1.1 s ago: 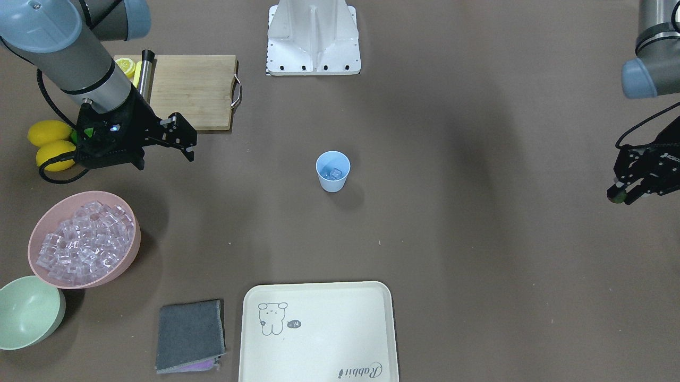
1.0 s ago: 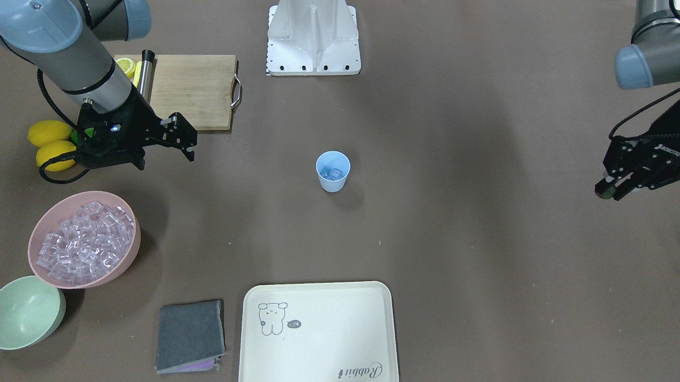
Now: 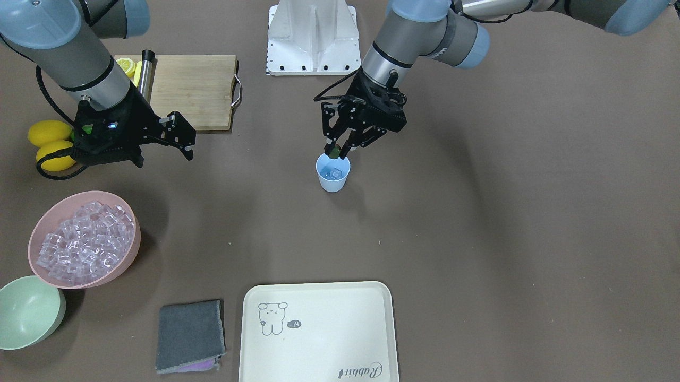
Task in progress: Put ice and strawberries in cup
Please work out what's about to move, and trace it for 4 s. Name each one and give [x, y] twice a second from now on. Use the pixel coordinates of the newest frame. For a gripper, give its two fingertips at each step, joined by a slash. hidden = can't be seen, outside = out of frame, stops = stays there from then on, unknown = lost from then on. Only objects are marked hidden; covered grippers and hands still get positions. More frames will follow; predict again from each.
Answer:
strawberry: [335, 151] [337, 165] [338, 174] stops
robot's left gripper: [342, 158]/[329, 155] [340, 166]/[328, 163] [358, 164]/[330, 157] [395, 166]/[356, 154] [525, 189]/[481, 179] outside/[665, 161] outside outside outside
robot's right gripper: [190, 158]/[144, 164] [198, 155]/[153, 162] [200, 154]/[155, 161] [179, 161]/[132, 169] [77, 174]/[24, 184] outside outside outside outside

